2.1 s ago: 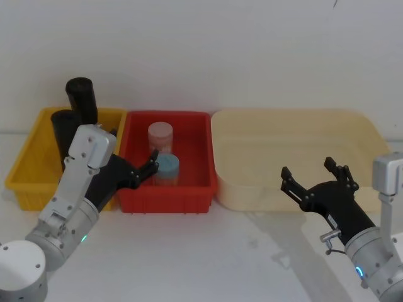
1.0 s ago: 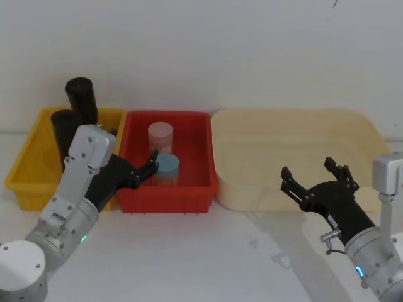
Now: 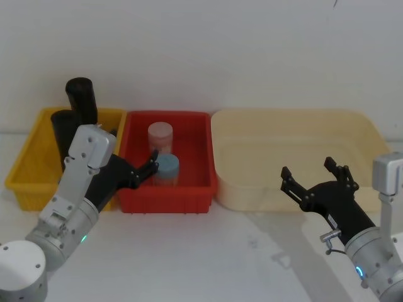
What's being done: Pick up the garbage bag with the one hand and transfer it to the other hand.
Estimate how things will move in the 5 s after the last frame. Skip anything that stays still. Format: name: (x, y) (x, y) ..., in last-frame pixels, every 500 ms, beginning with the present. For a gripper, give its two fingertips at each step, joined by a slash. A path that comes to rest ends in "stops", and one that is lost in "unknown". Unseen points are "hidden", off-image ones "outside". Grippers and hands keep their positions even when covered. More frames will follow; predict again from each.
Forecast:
robot's left gripper: (124, 132)/(162, 154) (122, 127)/(160, 150) (75, 118)/(117, 141) (30, 122)/(74, 141) (34, 132)/(76, 148) (46, 128)/(85, 142) (56, 122)/(93, 133) (66, 114)/(102, 126) (69, 112)/(105, 123) stops
robot's right gripper: (285, 168)/(326, 158) (277, 161)/(317, 149) (252, 142)/(288, 129) (216, 125)/(250, 110) (196, 119)/(230, 102) (190, 115)/(223, 96) (190, 112)/(222, 93) (187, 115)/(219, 95) (175, 129)/(205, 110) (157, 143)/(185, 124) (154, 153)/(181, 133)

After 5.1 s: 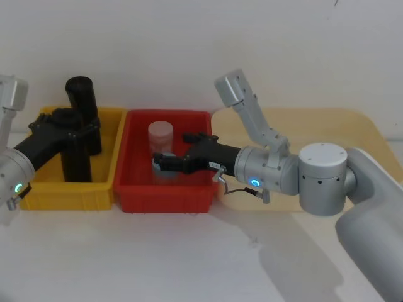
black garbage bag roll: (73, 148) (73, 148) (73, 148) (73, 148) (73, 148) (73, 148) (73, 148) (73, 148) (72, 135) (78, 96) (113, 65)
toothpick jar with blue lid: (166, 172) (166, 172) (166, 172) (166, 172) (166, 172) (166, 172) (166, 172) (166, 172) (169, 163) (191, 128) (248, 94)
robot's left gripper: (71, 111)/(106, 122) (71, 111)/(106, 122) (71, 111)/(106, 122) (71, 111)/(106, 122) (71, 111)/(106, 122) (71, 111)/(106, 122) (77, 112)/(101, 120) (80, 113)/(97, 119) (77, 103)/(92, 107) (77, 50)/(92, 54) (118, 20)/(132, 24)
robot's right gripper: (154, 154)/(182, 135) (155, 161)/(182, 140) (150, 165)/(177, 144) (151, 169)/(178, 147) (151, 171)/(177, 150) (155, 168)/(172, 154) (155, 168)/(172, 154) (155, 168)/(172, 155) (156, 162)/(173, 148) (179, 113)/(198, 99) (243, 77)/(265, 65)

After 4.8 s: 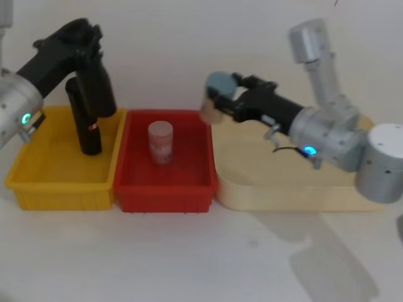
black garbage bag roll: (91, 68) (147, 60) (216, 69) (263, 69) (276, 70) (279, 70) stops
toothpick jar with blue lid: (217, 98) (294, 88) (330, 106) (318, 165) (315, 154) stops
robot's left gripper: (98, 26)/(113, 29) (158, 20)/(171, 24) (234, 30)/(246, 34) (281, 32)/(293, 35) (295, 33)/(307, 36) (299, 33)/(311, 36) stops
robot's right gripper: (212, 87)/(233, 74) (291, 79)/(315, 68) (325, 97)/(348, 87) (325, 106)/(354, 93) (320, 109)/(353, 93) (296, 111)/(327, 91) (278, 101)/(310, 80) (269, 89)/(303, 71) (259, 81)/(291, 67) (259, 75)/(281, 66) (261, 73)/(277, 66)

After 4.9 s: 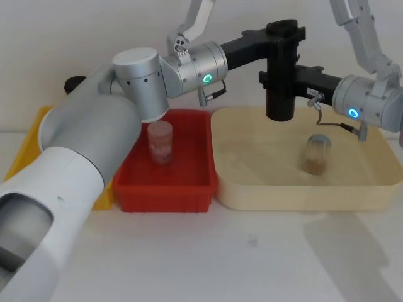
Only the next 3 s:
black garbage bag roll: (281, 70) (281, 70) (282, 69) (308, 74) (330, 93) (347, 141) (351, 149)
toothpick jar with blue lid: (317, 155) (317, 155) (317, 155) (317, 155) (318, 155) (325, 157) (326, 157)
robot's left gripper: (301, 33)/(313, 37) (301, 33)/(313, 37) (295, 31)/(321, 38) (291, 31)/(323, 39) stops
robot's right gripper: (261, 73)/(278, 66) (261, 72)/(277, 66) (262, 71)/(278, 65) (291, 67)/(308, 62) (310, 79)/(331, 74) (310, 86)/(344, 77) (312, 88)/(346, 79)

